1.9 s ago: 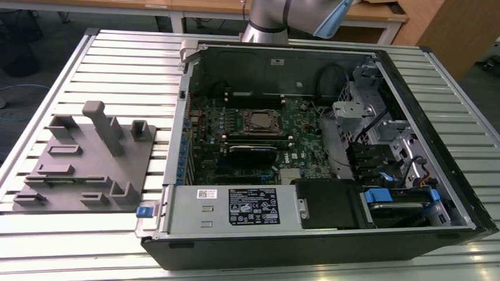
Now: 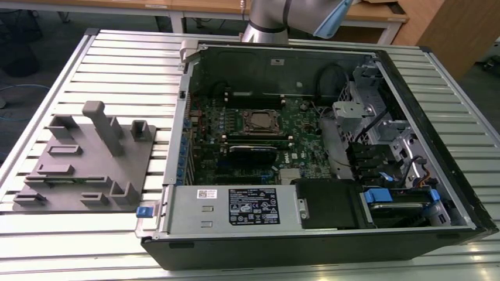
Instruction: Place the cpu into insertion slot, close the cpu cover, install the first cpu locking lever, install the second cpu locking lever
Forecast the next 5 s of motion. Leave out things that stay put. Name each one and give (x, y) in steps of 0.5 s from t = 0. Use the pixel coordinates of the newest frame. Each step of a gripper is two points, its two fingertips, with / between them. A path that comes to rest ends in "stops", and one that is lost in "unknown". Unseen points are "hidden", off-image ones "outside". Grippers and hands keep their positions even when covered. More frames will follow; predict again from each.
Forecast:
gripper: outside outside (271, 1)/(271, 1) (267, 1)/(267, 1) (267, 2)/(267, 2) (267, 9)/(266, 9) (266, 15)/(265, 15) (266, 18)/(265, 18) (265, 22)/(265, 22) (264, 28)/(264, 28) (264, 33)/(263, 33)

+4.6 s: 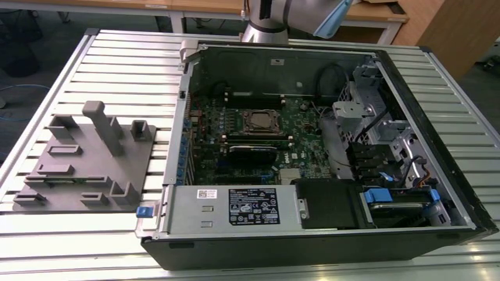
gripper: (264, 29)/(264, 29) (264, 34)/(263, 34) (263, 40)/(263, 40) (262, 45)/(262, 45) (262, 50)/(261, 50) (261, 55)/(261, 55) (261, 59)/(260, 59) (260, 64)/(260, 64) (260, 68)/(259, 68) (259, 72)/(259, 72) (259, 76)/(258, 76)

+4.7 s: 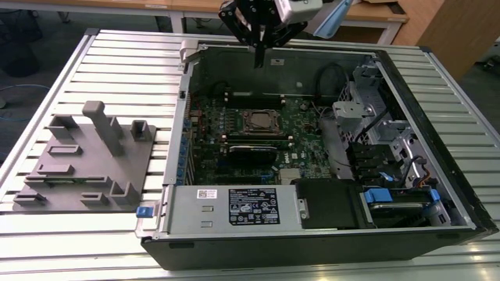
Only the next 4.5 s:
gripper: (259, 74)/(259, 74) (259, 78)/(258, 78) (258, 82)/(258, 82) (258, 85)/(257, 85) (258, 86)/(257, 86) (258, 88)/(257, 88) (257, 91)/(257, 91) (257, 92)/(257, 92) (257, 96)/(257, 96) (257, 96)/(257, 96)

